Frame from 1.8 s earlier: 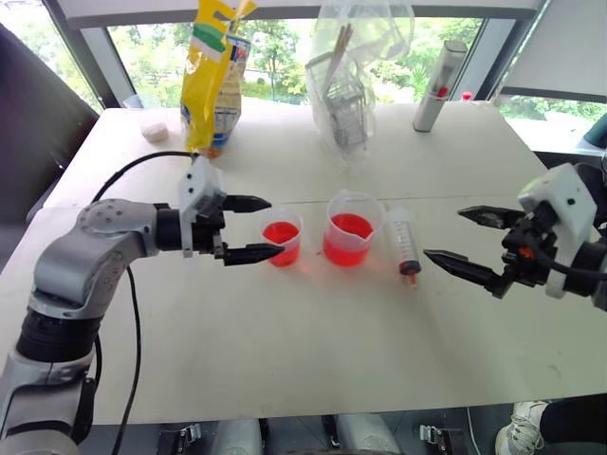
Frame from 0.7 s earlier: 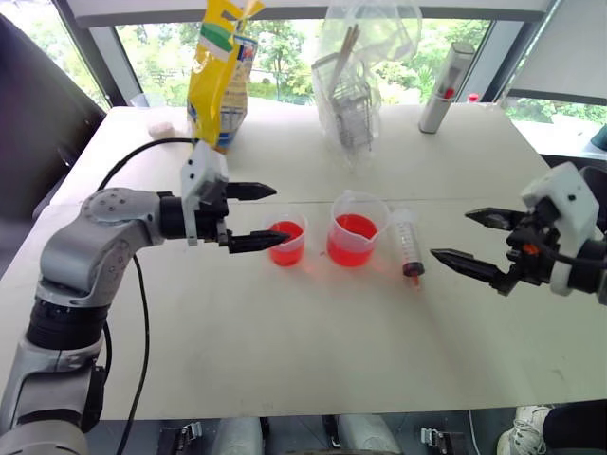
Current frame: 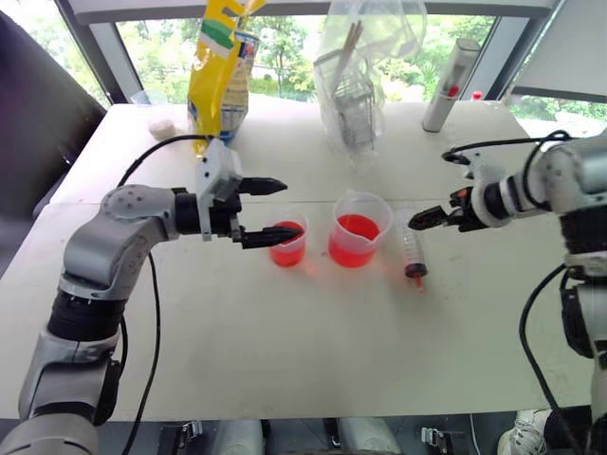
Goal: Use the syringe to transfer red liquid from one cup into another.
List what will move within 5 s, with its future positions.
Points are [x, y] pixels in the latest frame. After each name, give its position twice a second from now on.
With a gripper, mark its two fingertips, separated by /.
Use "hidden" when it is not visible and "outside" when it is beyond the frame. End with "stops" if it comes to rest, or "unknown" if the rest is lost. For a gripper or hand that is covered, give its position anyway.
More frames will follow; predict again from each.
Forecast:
clear plastic syringe: [407, 243] [407, 243] [403, 184] [399, 125] [383, 117] [359, 160] [340, 194] [339, 196] [341, 195] [346, 191] [350, 187]
left gripper: [288, 187]/[303, 231] [284, 192]/[302, 237] [285, 181]/[302, 226] [287, 171]/[302, 214] [291, 160]/[305, 204] [305, 141]/[319, 184] [320, 129]/[337, 168] [330, 142]/[343, 160] [338, 145]/[348, 153] [343, 137]/[354, 146] [348, 129]/[359, 138]
right gripper: [408, 226]/[421, 218] [389, 244]/[412, 234] [381, 183]/[412, 173] [374, 122]/[413, 112] [357, 115]/[399, 107] [337, 158]/[373, 150] [321, 194]/[352, 184] [319, 196]/[350, 185] [322, 197]/[353, 186] [326, 195]/[357, 185] [330, 194]/[361, 184]

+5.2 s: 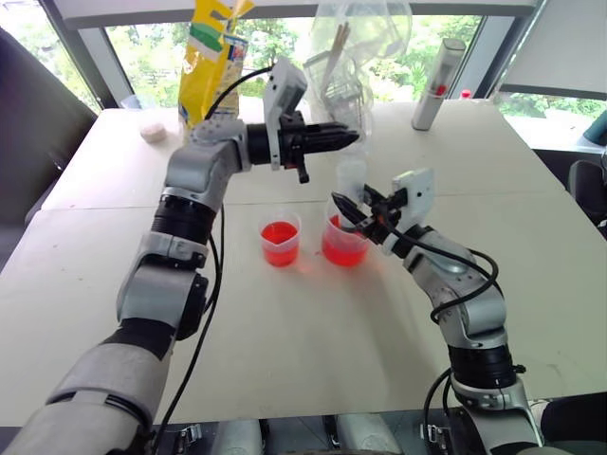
clear plastic syringe: [351, 186] [341, 166] [332, 118] [299, 109] [279, 143] [270, 159] [271, 162] [271, 171] [272, 178] [272, 178] [276, 150]
left gripper: [348, 127]/[360, 136] [322, 114]/[336, 140] [271, 120]/[289, 150] [247, 113]/[266, 145] [243, 88]/[260, 121] [267, 82]/[282, 110] [270, 100]/[278, 107] [271, 113]/[279, 120] [272, 119]/[280, 127] [272, 119]/[280, 128] [254, 116]/[272, 148]
right gripper: [331, 193]/[361, 184] [320, 178]/[353, 165] [308, 136]/[345, 118] [273, 129]/[312, 111] [257, 159]/[290, 143] [249, 174]/[280, 157] [250, 177]/[281, 160] [250, 182]/[281, 165] [249, 180]/[280, 163] [249, 180]/[280, 163] [255, 155]/[287, 138]

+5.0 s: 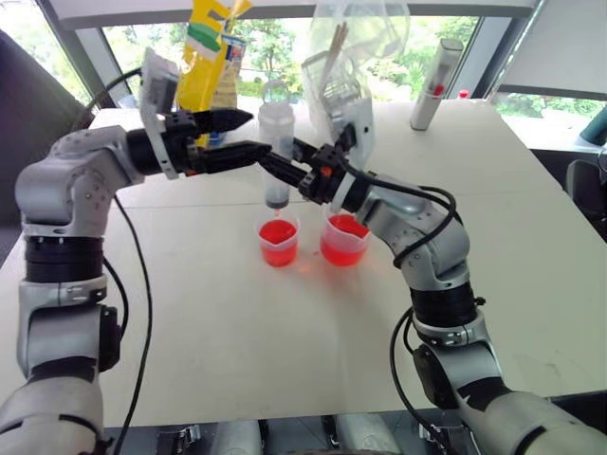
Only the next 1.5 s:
clear plastic syringe: [276, 150] [326, 118] [403, 194] [413, 231]
left gripper: [254, 116]/[272, 148] [241, 163]/[259, 195] [256, 181]/[273, 216] [265, 191]/[282, 227]
right gripper: [255, 155]/[287, 138] [303, 123]/[333, 114] [383, 192]/[404, 182] [393, 226]/[414, 216]

